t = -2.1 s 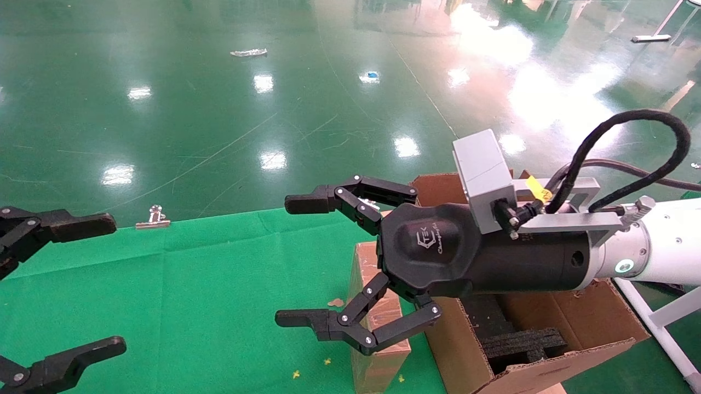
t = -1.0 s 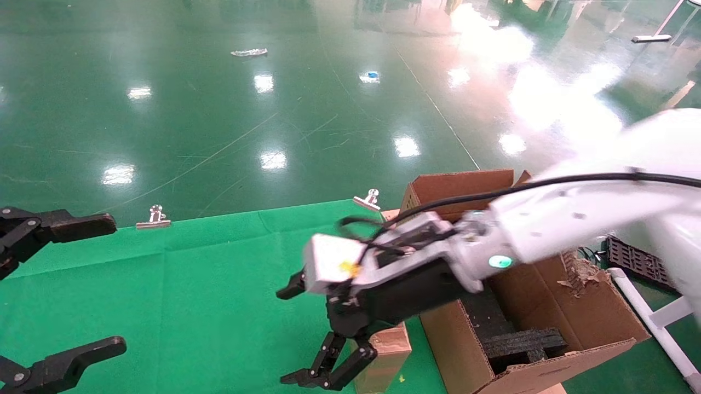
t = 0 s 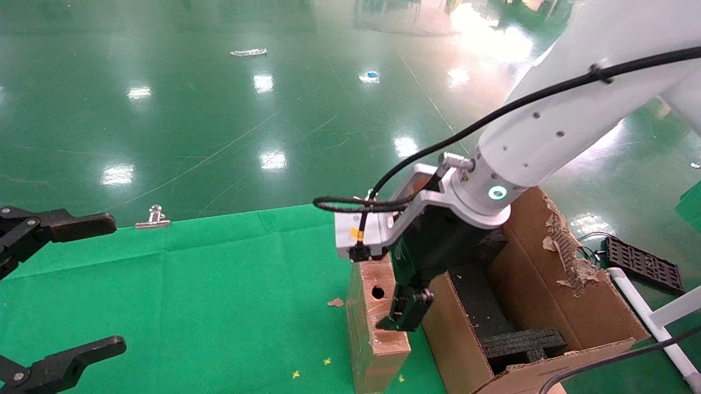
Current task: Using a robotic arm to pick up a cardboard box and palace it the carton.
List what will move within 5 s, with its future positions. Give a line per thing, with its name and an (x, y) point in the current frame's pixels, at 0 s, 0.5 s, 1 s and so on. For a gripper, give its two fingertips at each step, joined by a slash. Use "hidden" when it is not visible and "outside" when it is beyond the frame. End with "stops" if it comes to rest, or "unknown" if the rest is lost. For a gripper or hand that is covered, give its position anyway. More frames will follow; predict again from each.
small brown cardboard box: (376, 322) (378, 322) (376, 322) (378, 321) (382, 320) (408, 303) (468, 260) (528, 217) (549, 229) (542, 270) (528, 285)
robot's left gripper: outside/(25, 277) outside/(25, 277) outside/(25, 277) outside/(25, 277) outside/(28, 278) (45, 378)/(40, 287) (58, 348)/(55, 305) (61, 330)/(60, 319) (61, 329)/(60, 321) (59, 343)/(57, 309) (47, 374)/(43, 289)
robot's right gripper: (378, 323)/(370, 270) (384, 309)/(395, 262) (358, 311)/(395, 289) (362, 321)/(399, 300) (368, 323)/(399, 305) (369, 303)/(386, 293) (400, 179)/(408, 175) (515, 167)/(523, 164) (552, 234)/(560, 232) (545, 265)/(553, 263) (528, 287)/(535, 285)

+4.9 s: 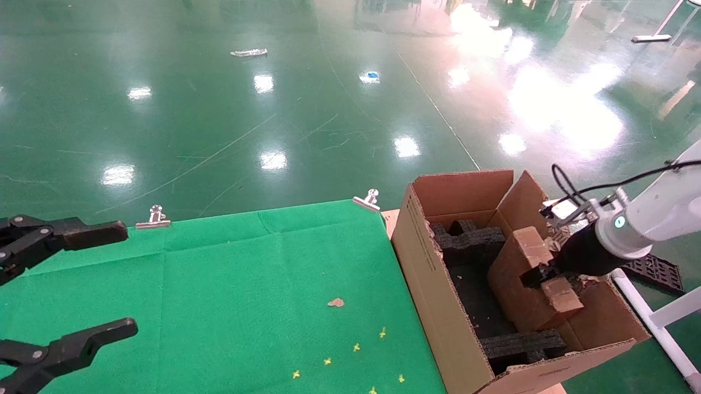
small brown cardboard box: (530, 283) (521, 290) (513, 293) (505, 297) stops
robot's left gripper: (51, 367)/(47, 293) outside/(30, 280) outside/(25, 277) stops
robot's right gripper: (531, 283)/(538, 282) (526, 292)/(532, 291) (526, 290)/(536, 287) (520, 289)/(541, 283) (511, 257)/(542, 247) (498, 157)/(532, 144) (464, 140)/(493, 126) (382, 180)/(404, 158) (326, 217)/(343, 182) (297, 263)/(307, 204) (292, 323)/(295, 232)

